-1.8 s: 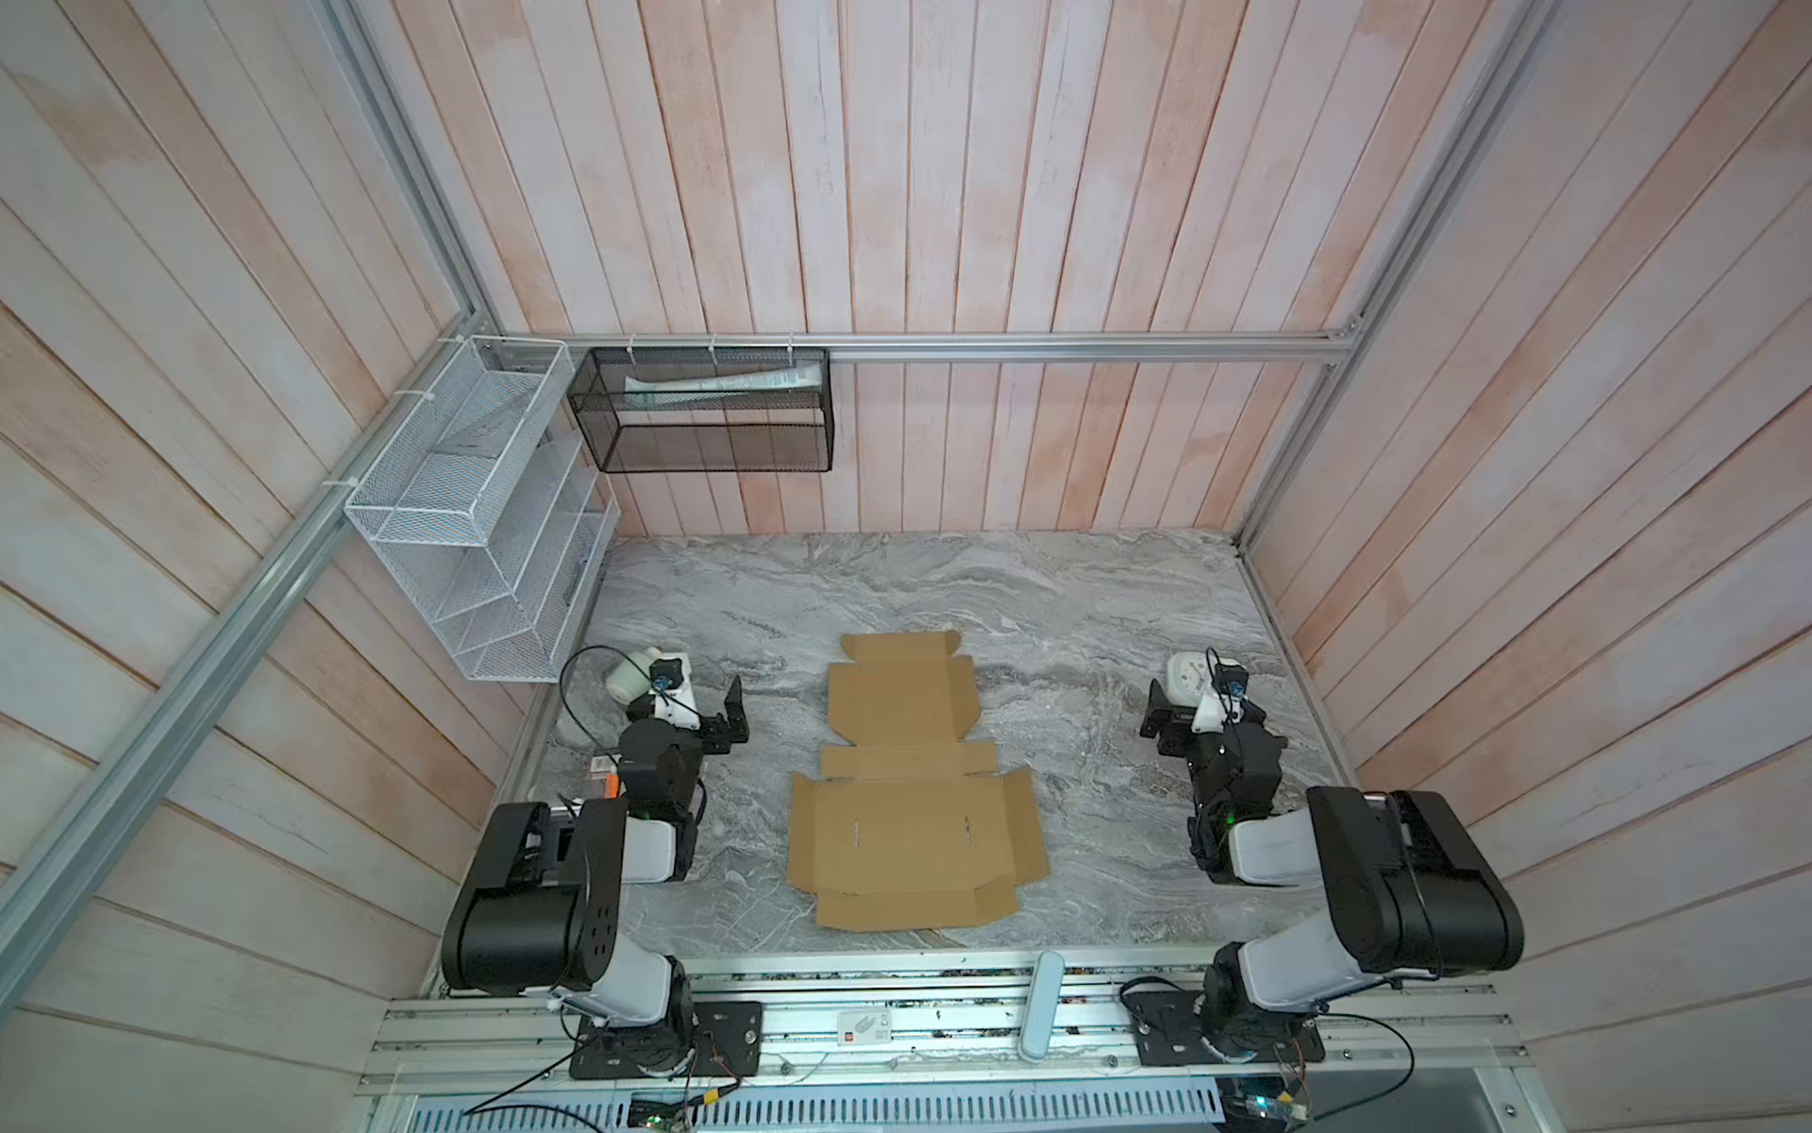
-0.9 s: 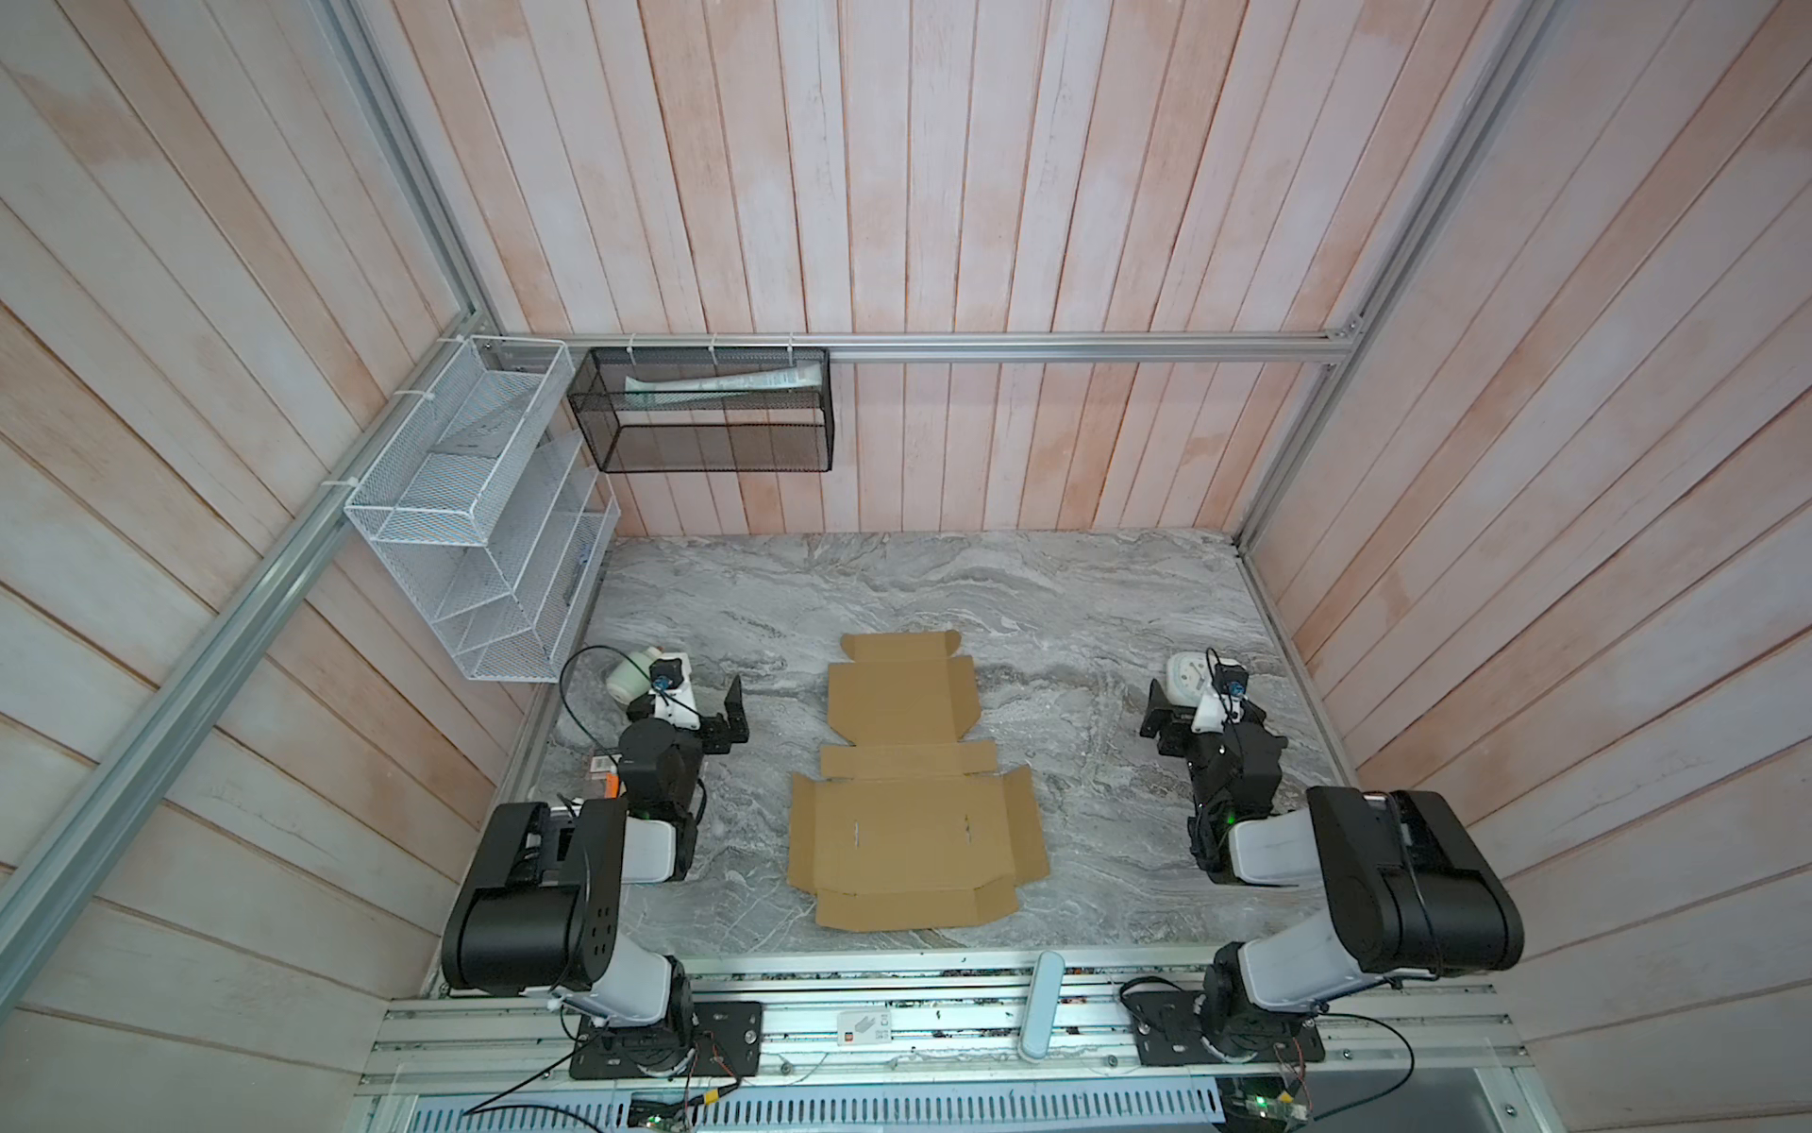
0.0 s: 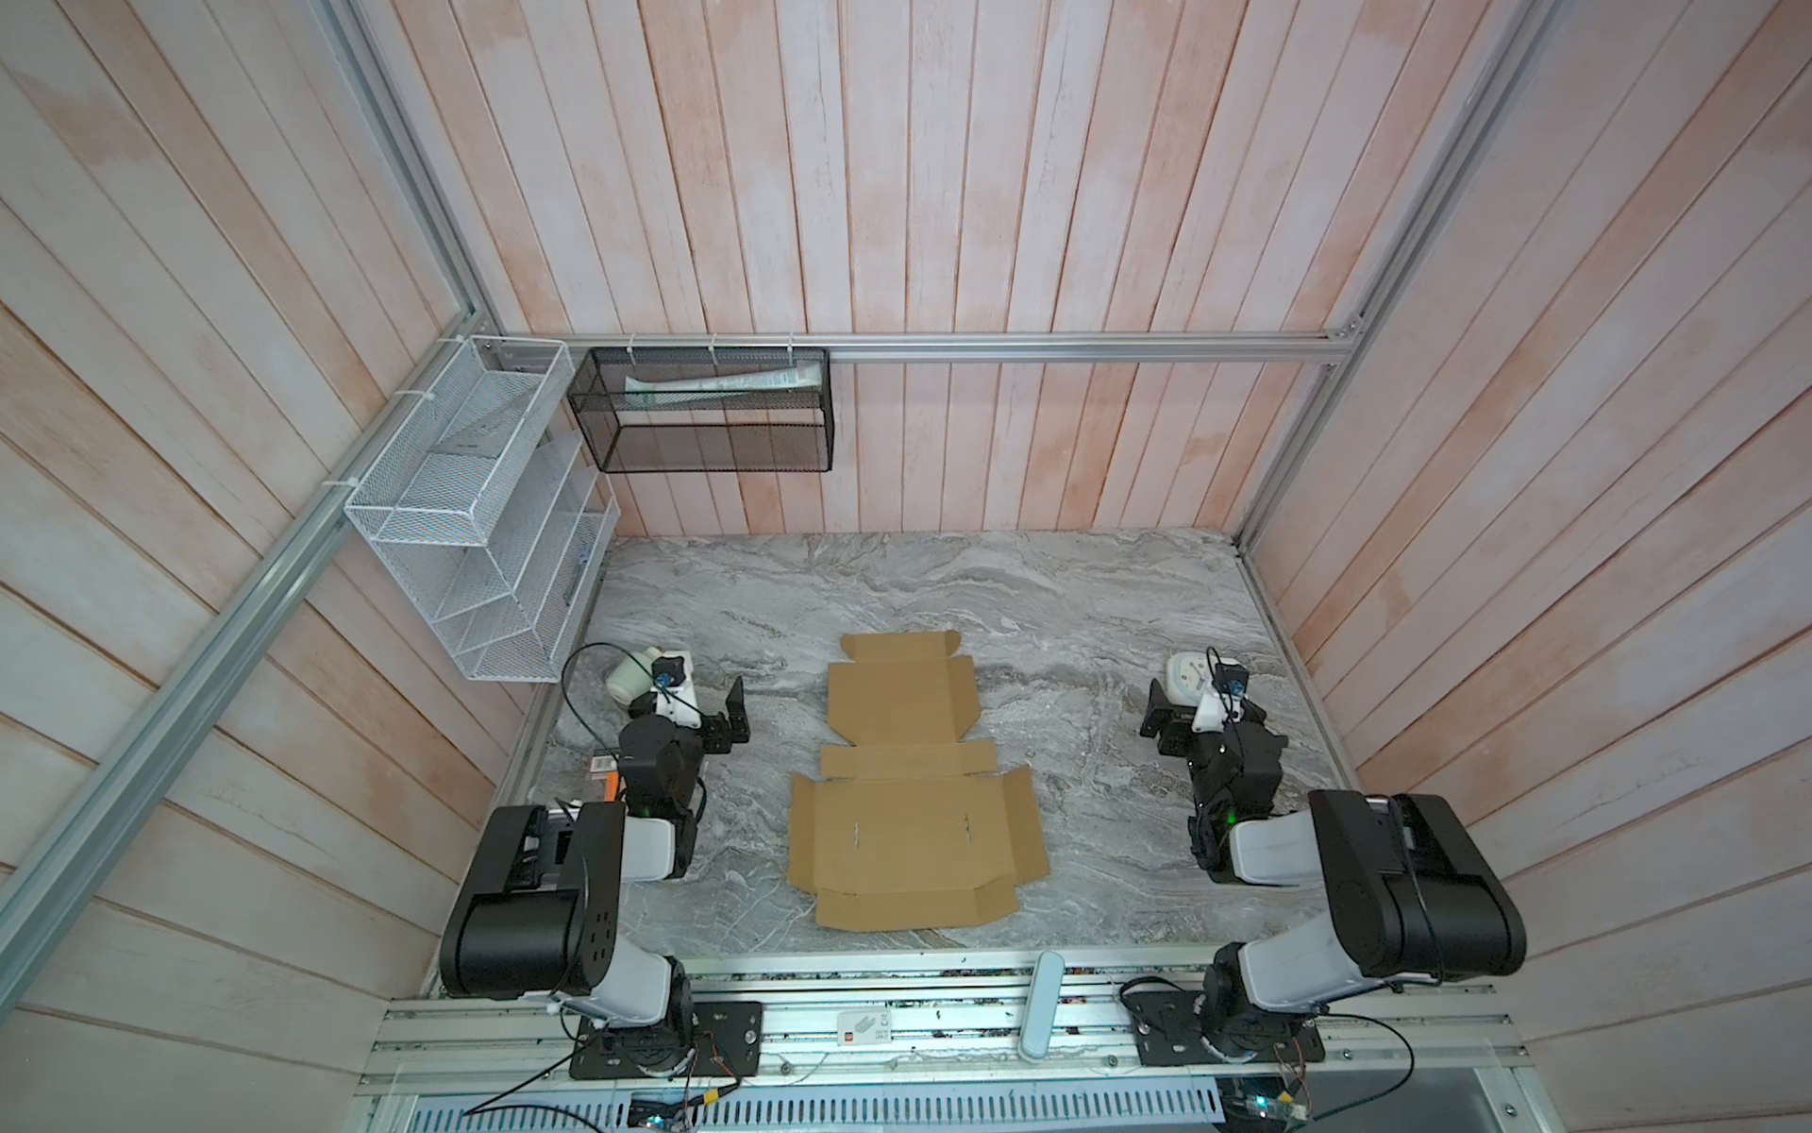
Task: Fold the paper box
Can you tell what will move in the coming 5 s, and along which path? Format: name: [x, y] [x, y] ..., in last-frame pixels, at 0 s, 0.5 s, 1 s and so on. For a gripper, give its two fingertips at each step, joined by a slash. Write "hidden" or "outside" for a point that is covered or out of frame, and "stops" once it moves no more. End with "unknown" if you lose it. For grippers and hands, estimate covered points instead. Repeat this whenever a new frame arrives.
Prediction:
brown cardboard box blank: [912, 793] [912, 793] [912, 793] [912, 793] [912, 793] [912, 793] [912, 791] [916, 782] [927, 768] stops
robot's left gripper: [672, 680]/[739, 680] [596, 659]/[655, 622] [675, 671]/[733, 640] [742, 668]/[794, 648] [854, 664]/[859, 663] [860, 692]/[861, 692] [852, 705]/[852, 705] [839, 714]/[839, 714] [836, 720]/[836, 720] [836, 661]/[836, 661] [828, 701]/[828, 700]
robot's right gripper: [1156, 682]/[1225, 689] [1201, 641]/[1262, 673] [1077, 689]/[1138, 712] [1000, 735]/[1014, 738] [951, 799]/[954, 800] [935, 825]/[938, 825] [945, 813]/[948, 814] [955, 771]/[958, 771] [958, 716]/[964, 716] [955, 784]/[965, 784] [971, 814]/[981, 816]

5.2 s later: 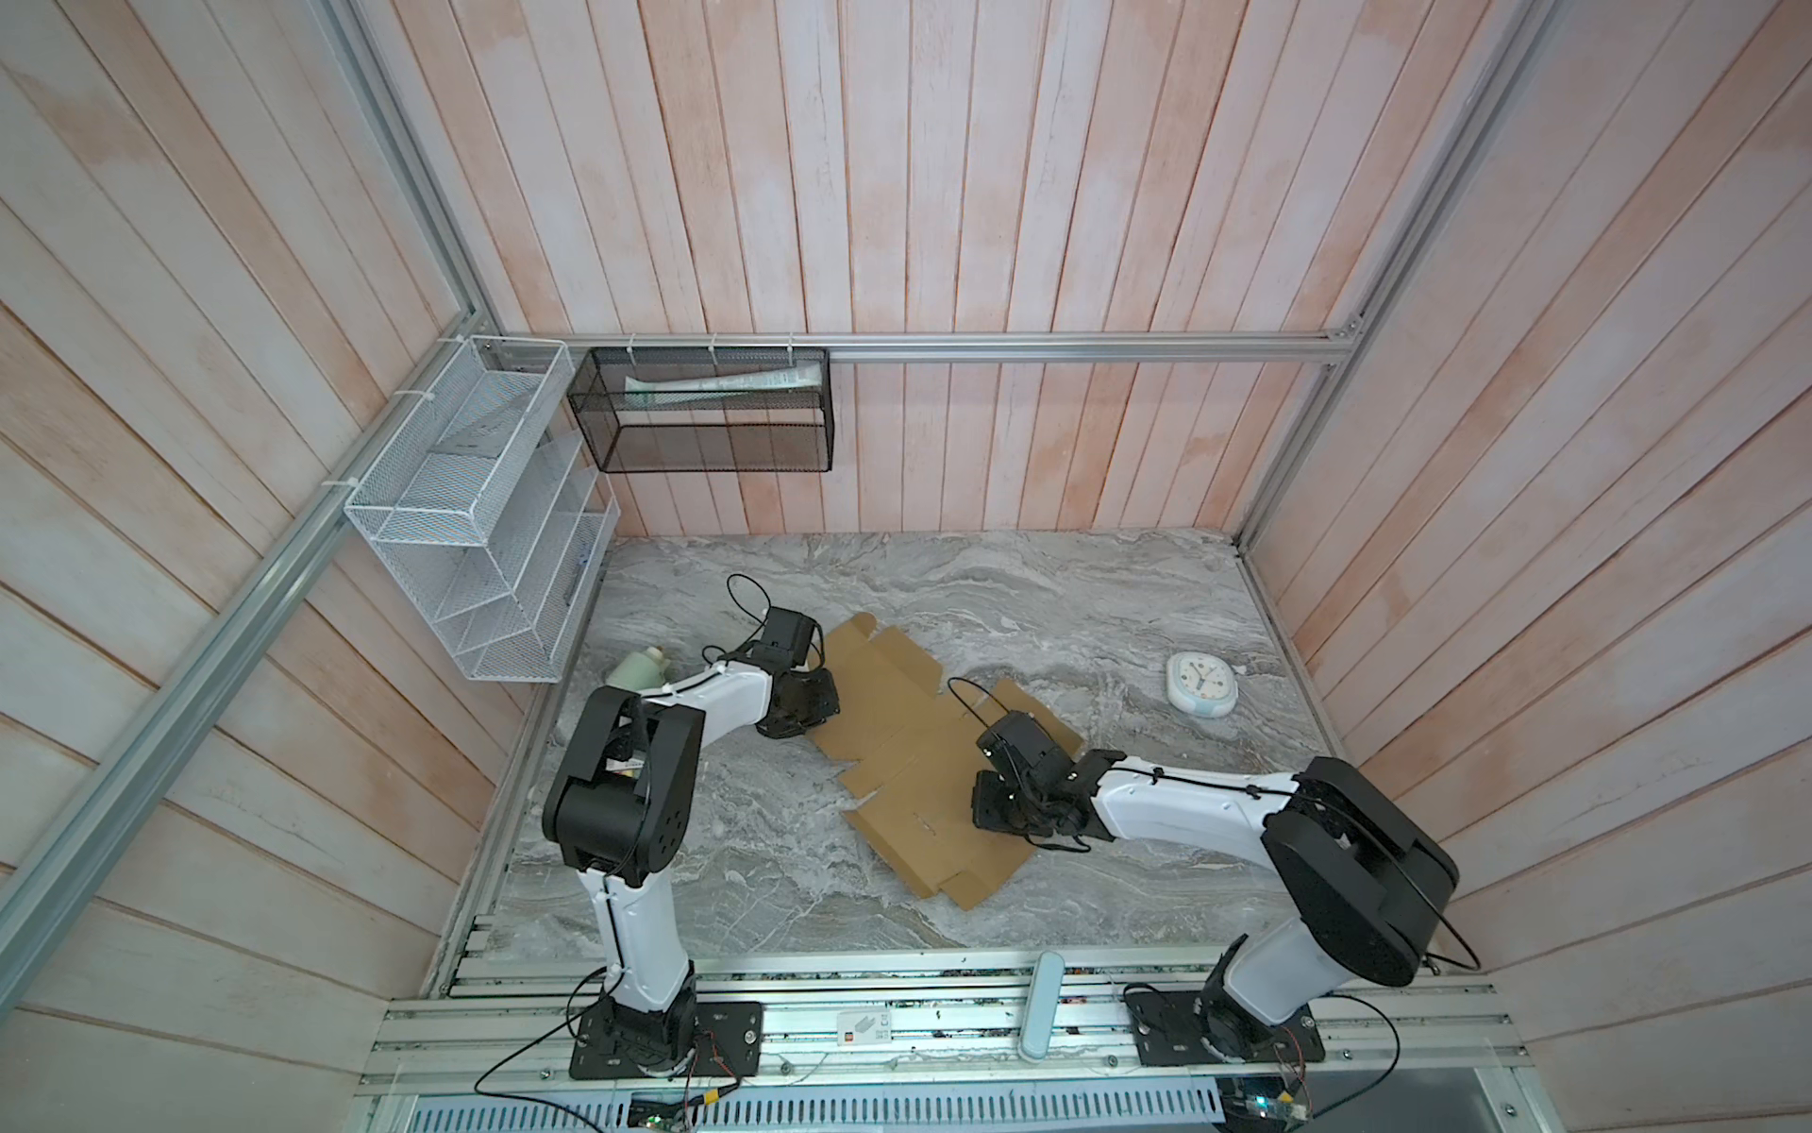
brown cardboard box blank: [932, 762] [927, 737] [921, 719] [920, 714] [920, 716] [920, 710] [922, 699] [923, 697] [923, 697] [926, 694] [932, 683]
robot's left gripper: [824, 713]/[824, 713] [824, 733]/[824, 733] [833, 710]/[833, 710] [824, 685]/[824, 685] [818, 720]/[818, 720] [816, 731]/[816, 731] [835, 774]/[836, 774] [827, 688]/[827, 688] [822, 738]/[822, 738] [843, 781]/[843, 781] [860, 781]/[860, 781]
robot's right gripper: [978, 807]/[988, 809] [991, 743]/[1000, 745] [988, 702]/[1003, 703] [956, 790]/[968, 792] [959, 811]/[971, 813] [967, 805]/[978, 807] [1011, 744]/[1021, 747] [983, 712]/[993, 714] [915, 731]/[924, 733] [922, 737]/[930, 738] [953, 713]/[961, 715]

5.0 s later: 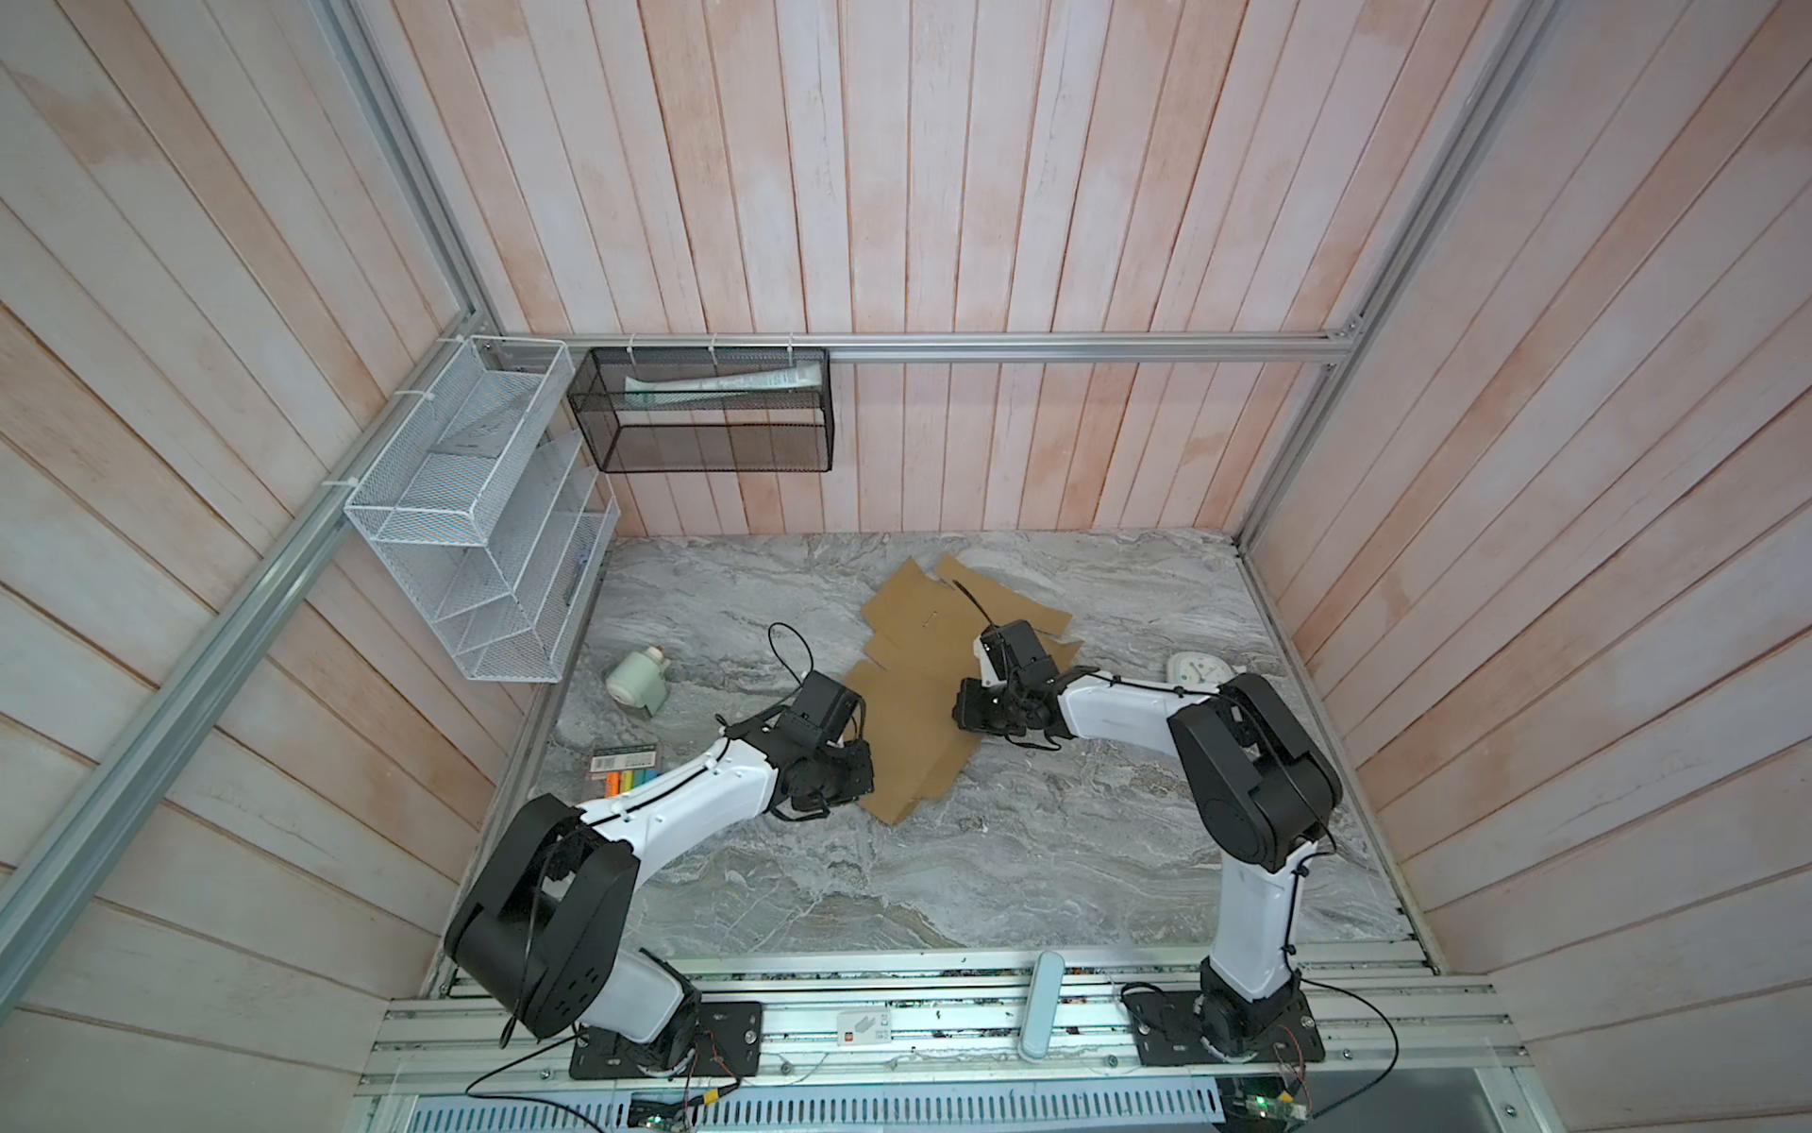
brown cardboard box blank: [932, 683] [932, 683] [932, 683] [926, 711] [925, 731] [926, 734] [926, 734] [926, 736] [928, 712] stops
robot's left gripper: [860, 780]/[860, 780] [840, 647]/[841, 647] [811, 609]/[841, 601] [819, 605]/[850, 598] [829, 621]/[861, 616] [847, 642]/[878, 640] [865, 643]/[880, 643] [871, 646]/[872, 646] [846, 624]/[846, 624] [838, 635]/[838, 635] [825, 646]/[825, 646]
robot's right gripper: [953, 713]/[961, 715] [918, 717]/[927, 718] [901, 723]/[910, 723] [895, 761]/[903, 761] [903, 791]/[911, 790] [903, 791]/[911, 790] [903, 792]/[911, 791] [904, 792]/[913, 791] [906, 728]/[931, 732] [919, 623]/[949, 645] [934, 583]/[954, 620]

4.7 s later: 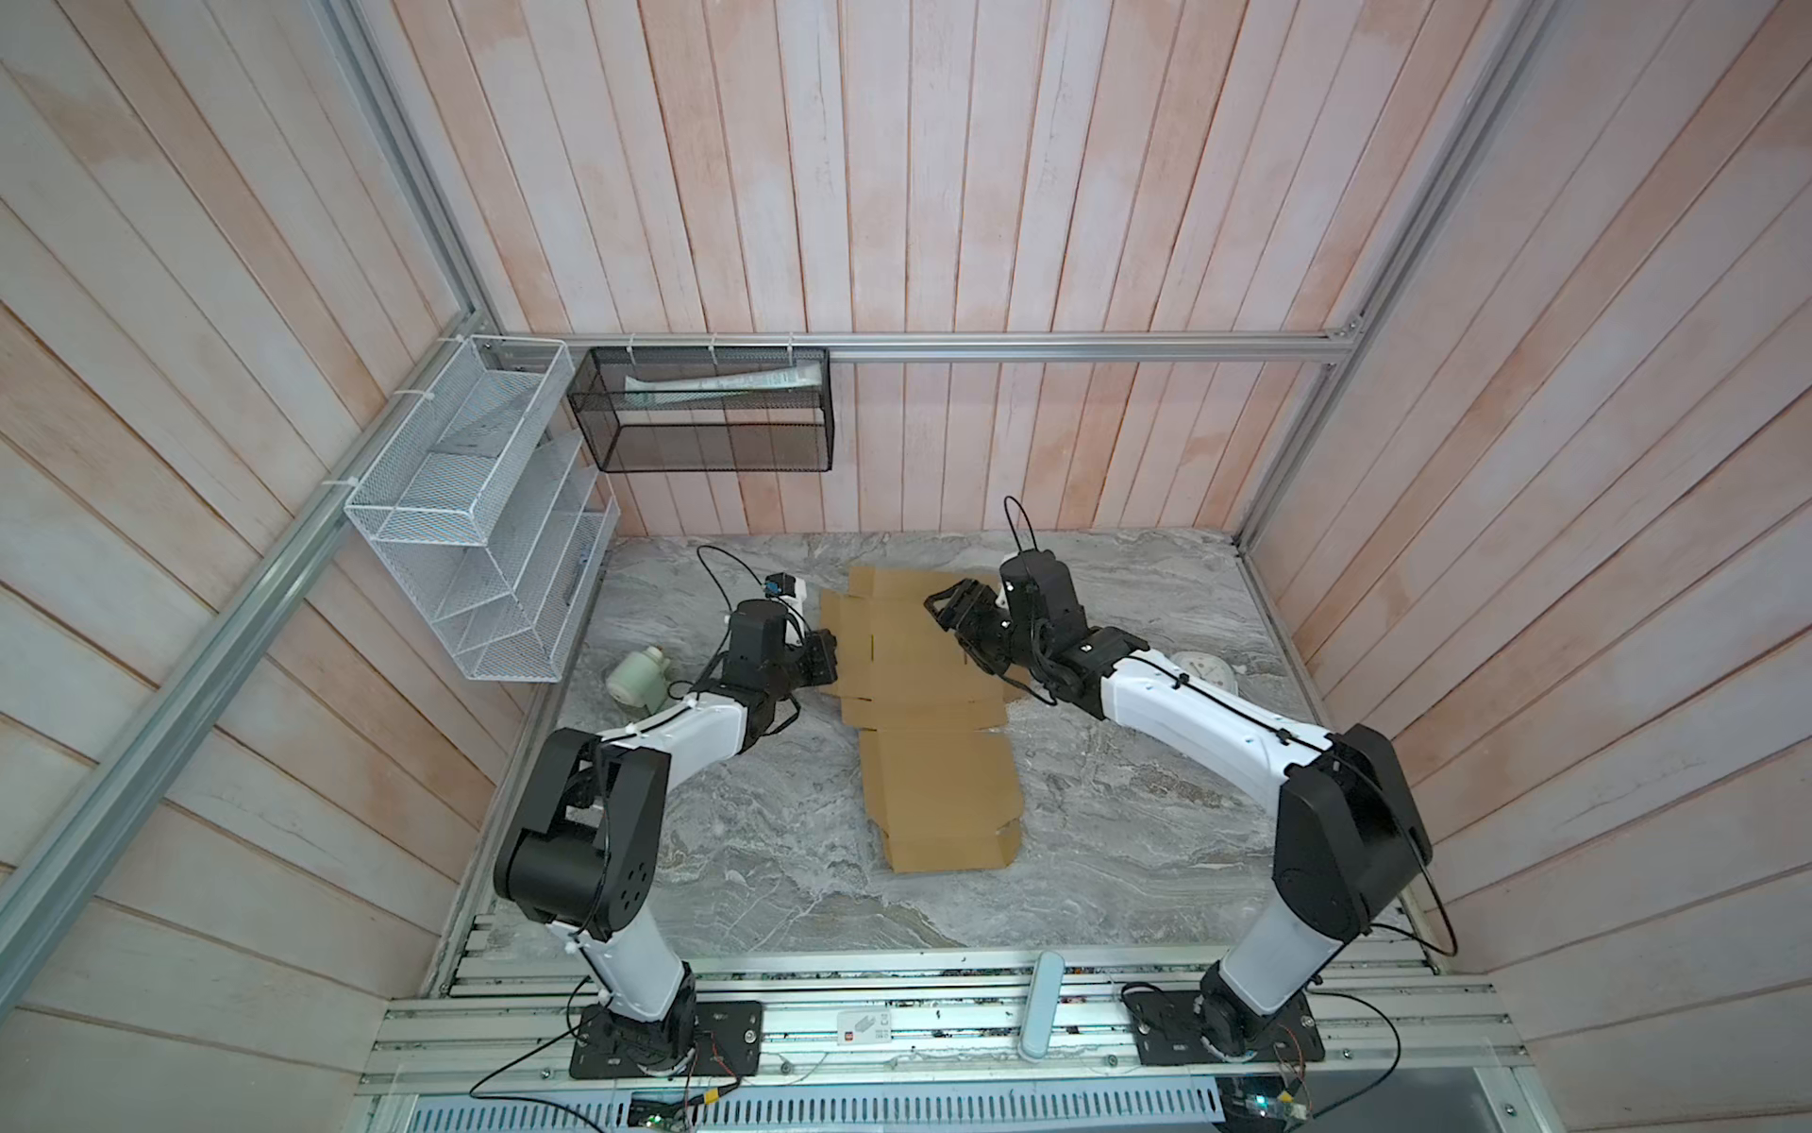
brown cardboard box blank: [926, 708] [924, 708] [924, 708] [927, 707] [930, 706] [932, 699] [935, 695] [938, 694] [946, 689] [955, 680] [957, 674]
robot's left gripper: [833, 641]/[834, 641] [822, 647]/[822, 647] [821, 656]/[822, 656] [826, 659]/[826, 659] [832, 670]/[832, 670] [832, 667]/[832, 667] [840, 669]/[840, 669] [839, 668]/[840, 668] [832, 670]/[833, 670] [812, 658]/[842, 665] [785, 665]/[836, 671]
robot's right gripper: [928, 601]/[956, 630] [930, 579]/[949, 617] [933, 556]/[946, 599] [928, 556]/[939, 602] [932, 554]/[942, 598] [929, 565]/[935, 595] [925, 567]/[928, 588] stops

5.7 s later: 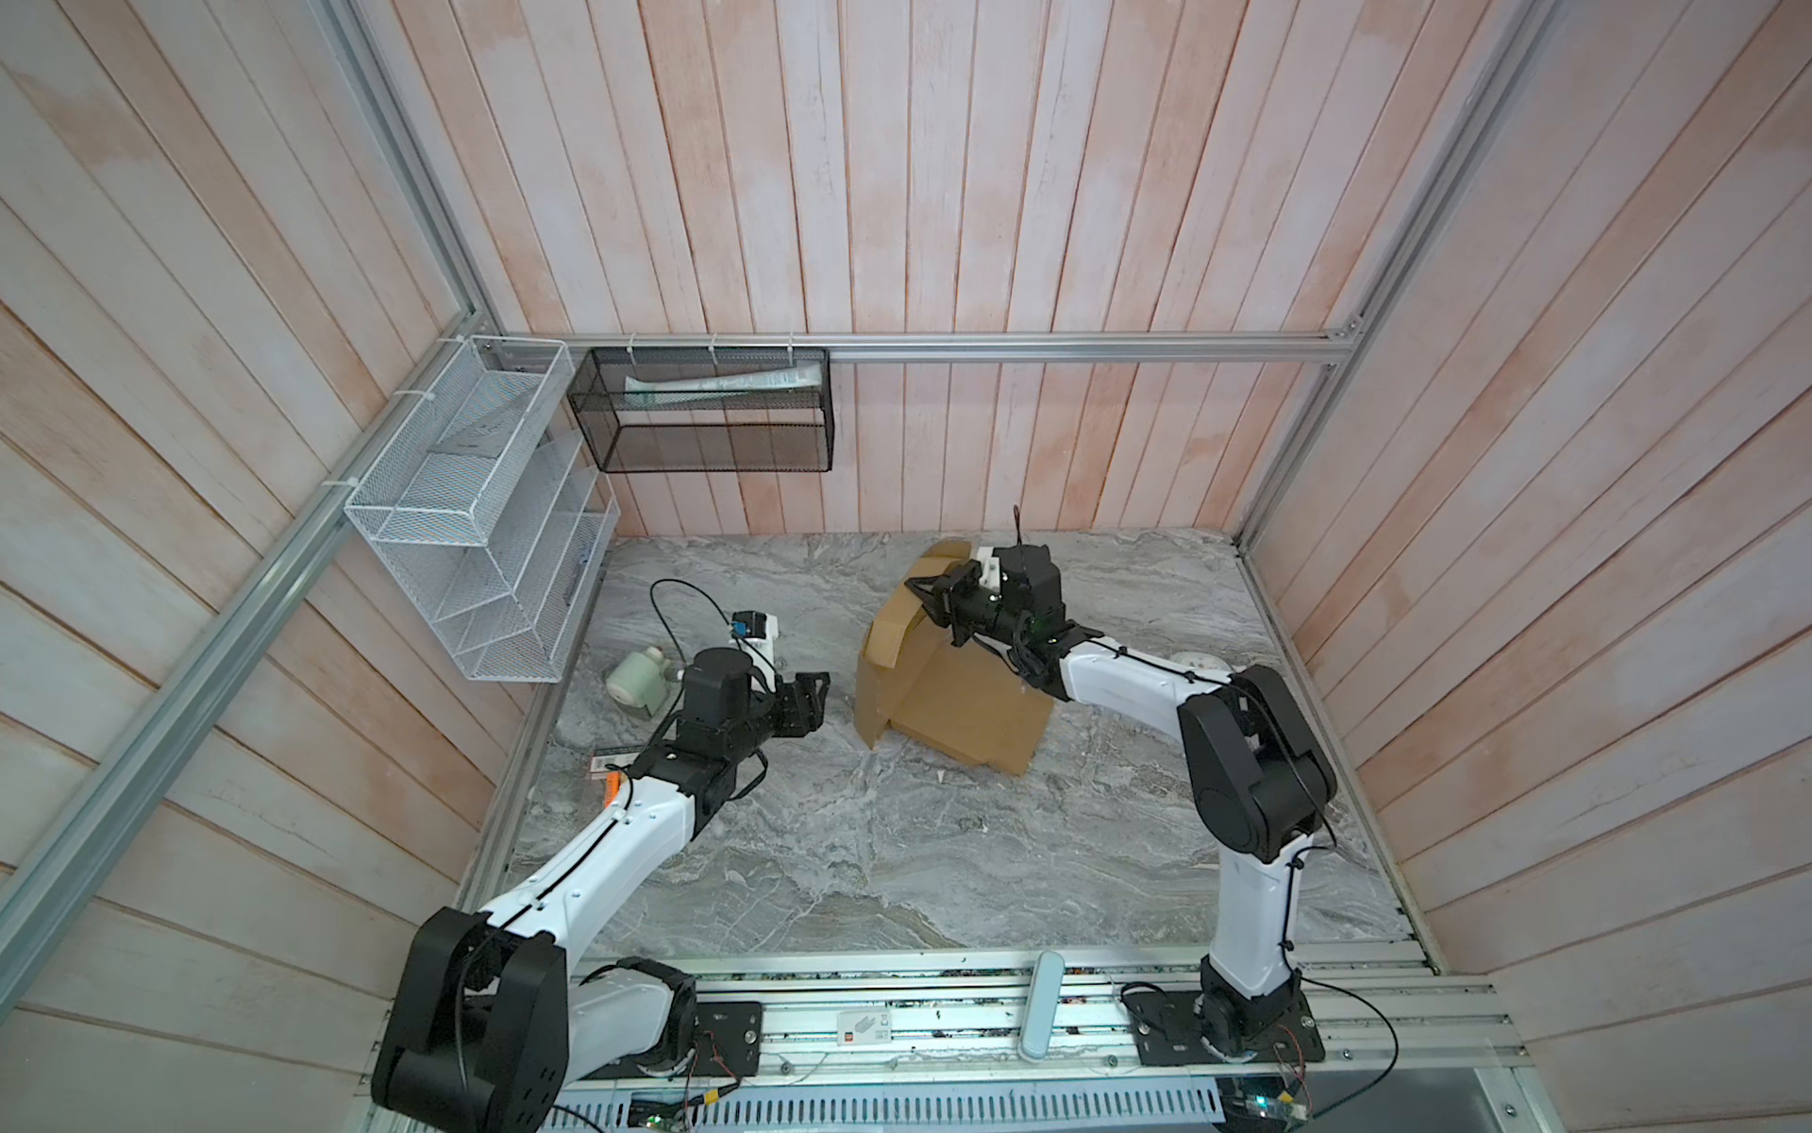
robot's left gripper: [785, 680]/[828, 679] [796, 692]/[838, 693] [802, 715]/[840, 715] [827, 718]/[863, 722] [836, 719]/[867, 724] [840, 722]/[871, 728] [830, 713]/[863, 718] [833, 715]/[863, 720] [836, 717]/[867, 723] stops
robot's right gripper: [907, 583]/[907, 584] [886, 589]/[886, 590] [878, 596]/[878, 596] [869, 602]/[869, 602] [863, 615]/[863, 616] [866, 627]/[866, 627] [854, 614]/[854, 615] [857, 627]/[858, 627] [849, 619]/[850, 620] stops

